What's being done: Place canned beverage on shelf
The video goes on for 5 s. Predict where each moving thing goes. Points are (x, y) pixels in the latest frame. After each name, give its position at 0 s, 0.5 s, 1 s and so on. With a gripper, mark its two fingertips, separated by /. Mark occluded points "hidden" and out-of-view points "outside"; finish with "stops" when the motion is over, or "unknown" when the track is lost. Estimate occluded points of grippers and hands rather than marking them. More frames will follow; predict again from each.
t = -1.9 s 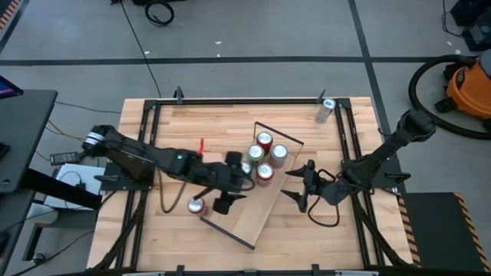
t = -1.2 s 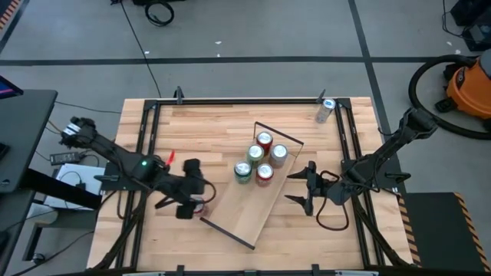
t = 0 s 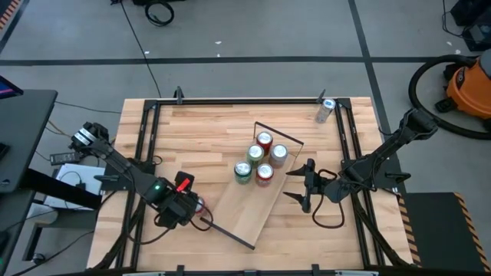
robot's left gripper: (189, 194)/(183, 210) (194, 194)/(188, 210) (194, 193)/(186, 214) (203, 193)/(192, 213) (206, 198)/(195, 217) (203, 196)/(193, 215) (201, 194)/(192, 213) (205, 189)/(196, 208) (208, 185)/(199, 201) stops

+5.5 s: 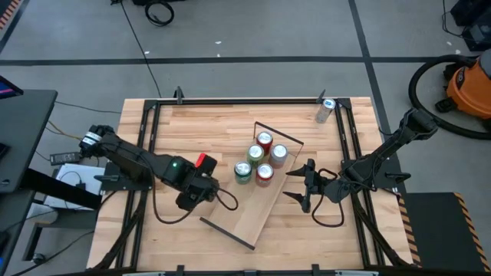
red soda can: hidden (228, 189) (233, 195) (248, 193) (262, 190) (263, 193) (263, 196) (263, 195) (263, 193) (262, 191) (259, 192)
robot's left gripper: (210, 175)/(202, 190) (226, 177)/(219, 193) (230, 182)/(223, 198) (243, 185)/(236, 201) (256, 177)/(251, 194) (257, 179)/(251, 196) (259, 182)/(253, 200) (258, 182)/(252, 200) (257, 181)/(249, 203) (241, 176)/(235, 198) (238, 181)/(232, 203)
robot's right gripper: (282, 192)/(286, 173) (282, 192)/(286, 173) (282, 192)/(285, 173) (282, 192)/(285, 173) (277, 198)/(280, 179) (264, 204)/(269, 184) (254, 202)/(262, 183) (253, 201)/(259, 184) (253, 201)/(259, 185) (256, 199)/(262, 182) (251, 199)/(258, 183)

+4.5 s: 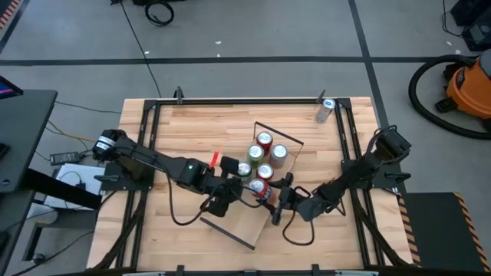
robot's left gripper: (241, 176)/(235, 198) (238, 181)/(232, 203) (232, 174)/(228, 197) (234, 177)/(229, 199) (239, 187)/(231, 210) stops
robot's right gripper: (256, 199)/(262, 182) (251, 199)/(258, 183) (252, 196)/(259, 181) (251, 198)/(258, 182) (251, 200)/(259, 183) (251, 200)/(259, 183) (252, 199)/(260, 182) (250, 200)/(257, 182) (248, 197)/(257, 177) (252, 197)/(261, 175) (263, 228)/(266, 203)

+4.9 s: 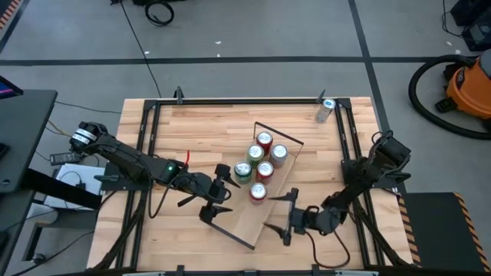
robot's left gripper: (241, 188)/(233, 210) (243, 184)/(236, 207) (243, 184)/(236, 207) (242, 185)/(235, 208) (238, 175)/(234, 199) (236, 154)/(237, 178) (233, 147)/(234, 169) (223, 142)/(225, 162) (222, 140)/(225, 160) (222, 141)/(226, 160) (221, 146)/(225, 165)
robot's right gripper: (262, 222)/(266, 198) (261, 230)/(261, 207) (259, 222)/(260, 202) (257, 215)/(258, 196) (263, 215)/(263, 195) (290, 192)/(294, 177) (313, 174)/(322, 162) (315, 145)/(328, 135) (315, 117)/(330, 109) (313, 108)/(326, 98) (319, 107)/(332, 98)

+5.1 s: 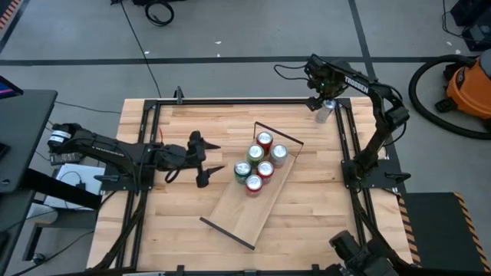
slim silver can: (325, 111) (325, 111) (324, 112) (322, 115) (320, 118) (313, 142) hidden (294, 195) (301, 205) (300, 215) (293, 217)
robot's left gripper: (221, 147)/(225, 166) (221, 148)/(225, 168) (221, 149)/(224, 168) (221, 149)/(224, 168) (221, 148)/(225, 168) (221, 148)/(225, 167) (224, 147)/(227, 166) (225, 154)/(226, 175) (225, 153)/(226, 175) (225, 159)/(225, 182) (224, 170)/(221, 192)
robot's right gripper: (318, 108)/(332, 99) (318, 111)/(331, 103) (318, 115)/(330, 109) (319, 116)/(328, 110) (316, 122)/(325, 115) (311, 143)/(319, 134) (310, 174)/(315, 163) (294, 199)/(303, 190) (299, 208)/(312, 205) (295, 217)/(309, 217) (285, 218)/(301, 220)

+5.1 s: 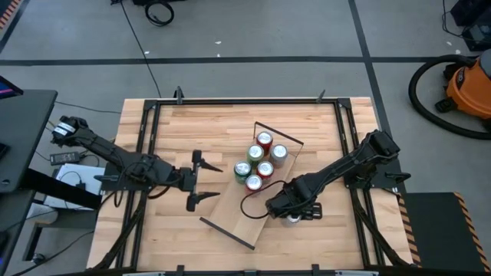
robot's left gripper: (223, 171)/(220, 194) (223, 174)/(219, 196) (223, 174)/(219, 196) (222, 169)/(220, 191) (219, 158)/(222, 180) (219, 159)/(222, 179) (219, 159)/(222, 179) (219, 159)/(222, 180) (219, 160)/(222, 180) (219, 161)/(222, 182) (217, 171)/(218, 194)
robot's right gripper: (284, 218)/(301, 220) (286, 216)/(306, 216) (291, 210)/(308, 202) (293, 214)/(298, 198) (310, 217)/(306, 201) (316, 211)/(306, 196) (304, 221)/(292, 202) (299, 228)/(287, 210) (294, 225)/(285, 211) (289, 226)/(282, 213) (283, 228)/(279, 214)

